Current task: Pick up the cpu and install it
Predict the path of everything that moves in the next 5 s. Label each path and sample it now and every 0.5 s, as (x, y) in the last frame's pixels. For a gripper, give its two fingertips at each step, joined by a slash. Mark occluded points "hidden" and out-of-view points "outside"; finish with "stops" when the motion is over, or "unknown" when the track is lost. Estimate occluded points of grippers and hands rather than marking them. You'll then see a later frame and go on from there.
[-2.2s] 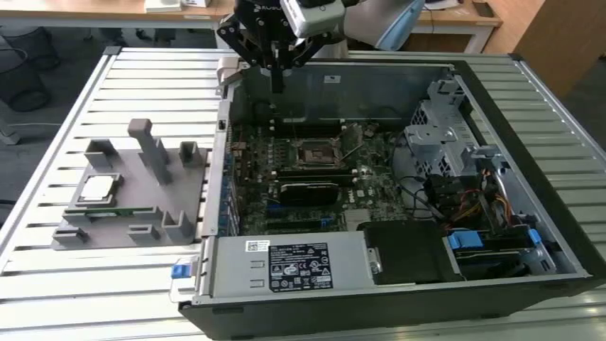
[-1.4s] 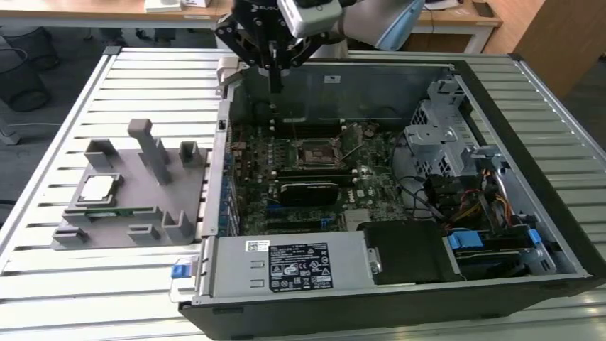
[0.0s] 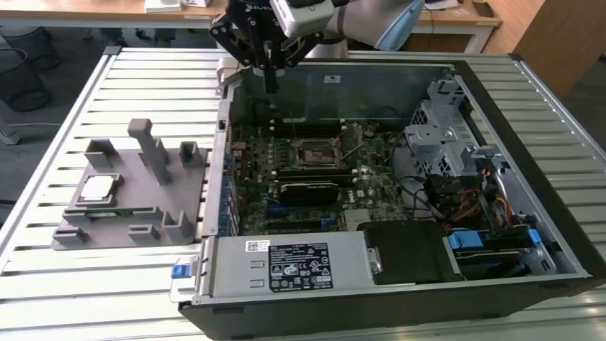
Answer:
gripper: (273, 93)/(272, 93) (271, 93)/(271, 93) (270, 93)/(269, 93) (268, 93)/(268, 93) (267, 93)/(266, 93) (265, 93)/(265, 93) (264, 93)/(263, 93) (262, 93)/(261, 93) (260, 93)/(259, 93) stops

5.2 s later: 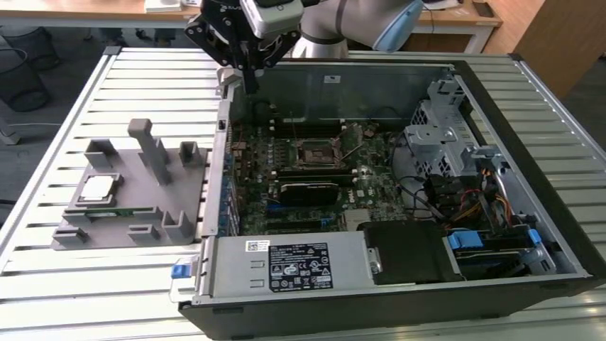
gripper: (254, 94)/(254, 94) (251, 94)/(250, 94) (247, 94)/(247, 94) (245, 94)/(244, 94) (242, 94)/(242, 94) (240, 94)/(240, 94) (238, 94)/(238, 94) (236, 94)/(236, 94) stops

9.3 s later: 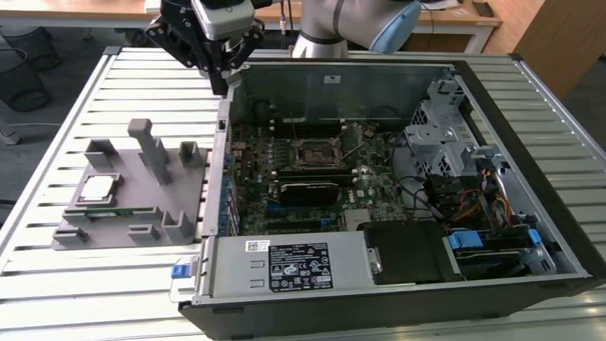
gripper: (223, 95)/(223, 95) (222, 95)/(222, 95) (221, 95)/(221, 95) (220, 95)/(219, 95) (219, 95)/(218, 95) (218, 95)/(217, 95) (216, 95)/(216, 95) (215, 95)/(215, 95) stops

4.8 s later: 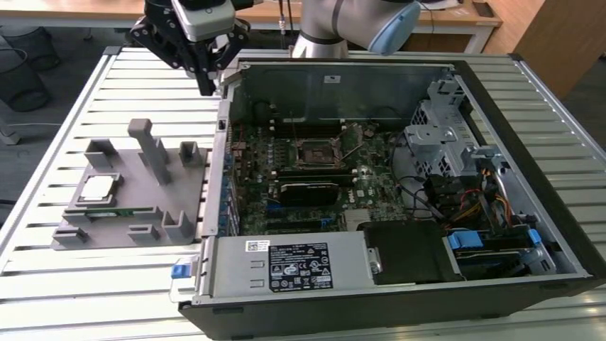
gripper: (211, 96)/(211, 96) (209, 96)/(209, 96) (207, 96)/(207, 96) (205, 97)/(205, 97) (203, 97)/(202, 97) (199, 98)/(198, 98) (195, 98)/(195, 98) (192, 99)/(191, 99) (189, 99)/(188, 99) stops

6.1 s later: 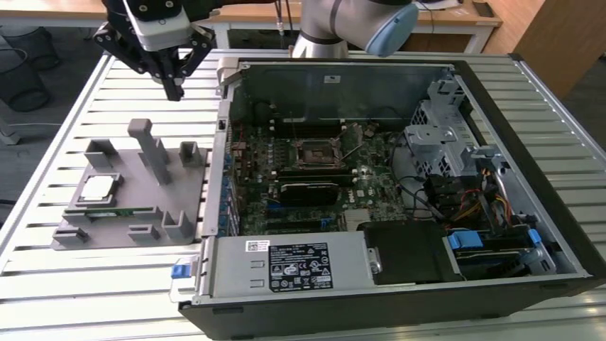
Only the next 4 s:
gripper: (180, 101)/(179, 101) (175, 101)/(175, 101) (169, 101)/(169, 101) (163, 101)/(162, 101) (156, 101)/(156, 101) (149, 101)/(149, 101) (140, 100)/(139, 100) (134, 100)/(134, 100) (127, 102)/(127, 102)

